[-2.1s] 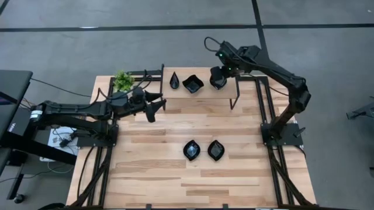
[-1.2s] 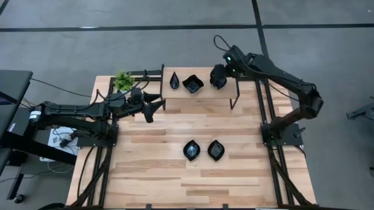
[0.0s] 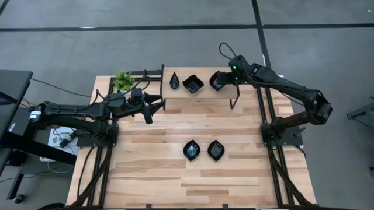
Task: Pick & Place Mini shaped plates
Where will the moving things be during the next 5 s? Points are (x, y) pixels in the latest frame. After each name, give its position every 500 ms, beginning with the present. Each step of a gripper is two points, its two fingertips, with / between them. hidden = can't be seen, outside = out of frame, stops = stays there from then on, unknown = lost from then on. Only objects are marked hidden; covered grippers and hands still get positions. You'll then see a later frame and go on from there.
robot's left gripper: (163, 96)/(165, 102) (163, 96)/(165, 102) (164, 99)/(166, 105) (166, 105)/(167, 111) (174, 123)/(175, 129) (180, 137)/(182, 143) (185, 141)/(187, 146) (184, 144)/(187, 148) (182, 143)/(187, 146) (186, 140)/(191, 142) (184, 143)/(189, 145)
robot's right gripper: (225, 77)/(225, 77) (225, 77)/(228, 77) (225, 92)/(227, 91) (225, 133)/(226, 131) (230, 144)/(232, 143) (234, 140)/(235, 138) (238, 126)/(238, 125) (236, 125)/(236, 125) (237, 124)/(237, 123) (241, 121)/(240, 120) (241, 120)/(241, 120)

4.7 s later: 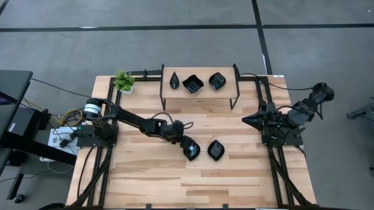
black leaf-shaped dish: (192, 151) (192, 151) (192, 151) (192, 149) (194, 145) (205, 127) (206, 116) (205, 109) (204, 101) stops
robot's left gripper: (184, 141)/(190, 144) (185, 145)/(190, 148) (185, 145)/(189, 147) (187, 145)/(187, 146) (189, 141)/(189, 141) (200, 125)/(200, 125) (204, 106)/(204, 106) (202, 99)/(202, 99) (199, 95)/(199, 95) stops
robot's right gripper: (241, 120)/(241, 119) (241, 121)/(241, 120) (251, 111)/(251, 110) (252, 111)/(252, 110) (252, 111)/(252, 110) (252, 111)/(252, 110) (252, 108)/(252, 108) (239, 106)/(239, 105) (219, 106)/(221, 102) (209, 101)/(214, 94) (207, 100)/(210, 96)

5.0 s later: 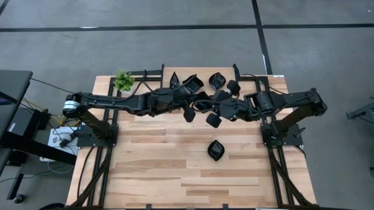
black leaf-shaped dish: (203, 102) (203, 102) (204, 102) (204, 102) (204, 101) (205, 101) (211, 93) (218, 75) (219, 73) (218, 77) (217, 80)
robot's left gripper: (199, 95)/(199, 95) (199, 95)/(199, 95) (199, 95)/(199, 95) (199, 95)/(199, 95) (199, 95)/(199, 95) (200, 95)/(201, 96) (192, 85)/(196, 92) (171, 90)/(174, 98) (156, 99)/(158, 107) (156, 103)/(158, 111) (156, 103)/(158, 111)
robot's right gripper: (207, 100)/(210, 96) (209, 97)/(209, 97) (209, 97)/(212, 94) (210, 96)/(211, 94) (210, 95)/(211, 95) (211, 95)/(211, 95) (217, 88)/(217, 88) (225, 69)/(225, 69) (225, 69)/(225, 69) (223, 74)/(223, 74) (222, 76)/(222, 76)

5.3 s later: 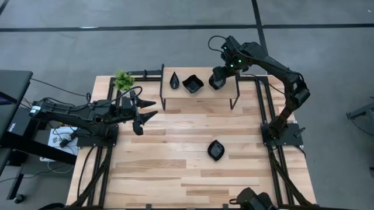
robot's left gripper: (156, 103)/(158, 111) (156, 103)/(158, 111) (156, 103)/(158, 111) (156, 103)/(158, 111) (157, 103)/(158, 111) (164, 109)/(165, 117) (164, 114)/(164, 122) stops
robot's right gripper: (223, 76)/(223, 76) (223, 75)/(223, 75) (222, 76)/(225, 75) (230, 74)/(231, 73) (228, 104)/(228, 104) (232, 133)/(232, 133) (223, 148)/(225, 145) (220, 147)/(223, 144) (219, 148)/(222, 145) stops

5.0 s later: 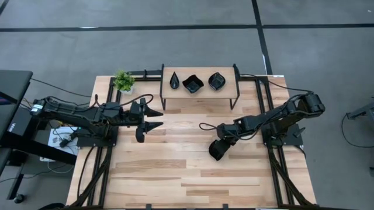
black leaf-shaped dish: (217, 151) (212, 151) (217, 109) (218, 81) (219, 77) (219, 77) (217, 79) stops
robot's right gripper: (220, 147)/(221, 147) (217, 147)/(217, 147) (218, 111)/(218, 111) (224, 78)/(224, 78) (222, 76)/(222, 76) (225, 71)/(225, 71) (223, 76)/(223, 76) stops

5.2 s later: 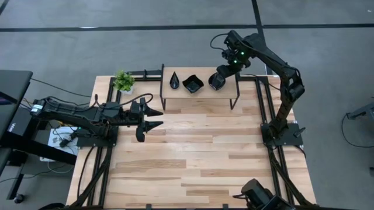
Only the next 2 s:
robot's left gripper: (164, 114)/(163, 122) (158, 111)/(157, 119) (151, 110)/(150, 118) (142, 113)/(141, 120) (142, 113)/(141, 120)
robot's right gripper: (224, 77)/(226, 76) (228, 79)/(228, 77) (246, 97)/(246, 96) (240, 112)/(240, 112) (233, 116)/(233, 115)

